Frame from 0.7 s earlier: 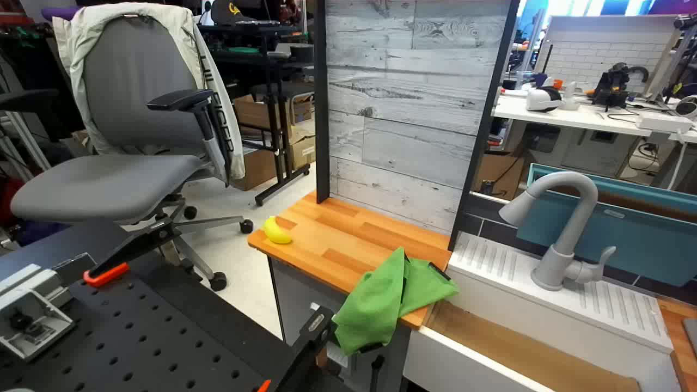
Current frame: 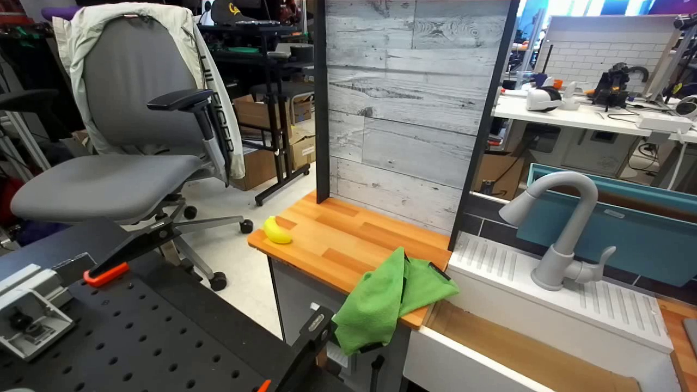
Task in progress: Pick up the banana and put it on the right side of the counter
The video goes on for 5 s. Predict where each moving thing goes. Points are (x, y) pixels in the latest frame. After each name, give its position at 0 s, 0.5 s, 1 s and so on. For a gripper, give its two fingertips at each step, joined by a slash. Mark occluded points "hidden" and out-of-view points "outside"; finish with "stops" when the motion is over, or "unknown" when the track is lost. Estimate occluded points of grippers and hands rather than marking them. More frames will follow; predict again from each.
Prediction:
yellow toy banana: (276, 232) (276, 232) (276, 232) (276, 232) (276, 232) (276, 232) (279, 231) (287, 228) (298, 217) (335, 201) (363, 210)
black two-finger gripper: outside outside (254, 83)/(323, 86) (253, 138)/(313, 138) (252, 194)/(303, 189) (255, 223)/(299, 216) (267, 237)/(298, 231) (280, 236)/(296, 233) (292, 225)/(306, 221) (329, 208)/(343, 205) (355, 217)/(370, 216)

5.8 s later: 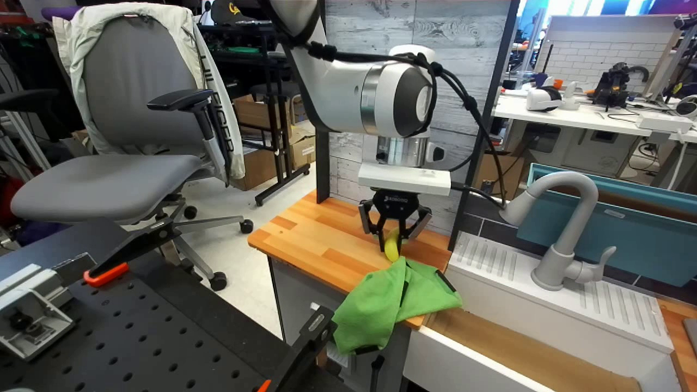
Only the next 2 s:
black two-finger gripper: (382, 252)/(399, 255) (374, 254)/(394, 258) (362, 249)/(404, 255) (360, 238)/(404, 245) (358, 232)/(404, 240)

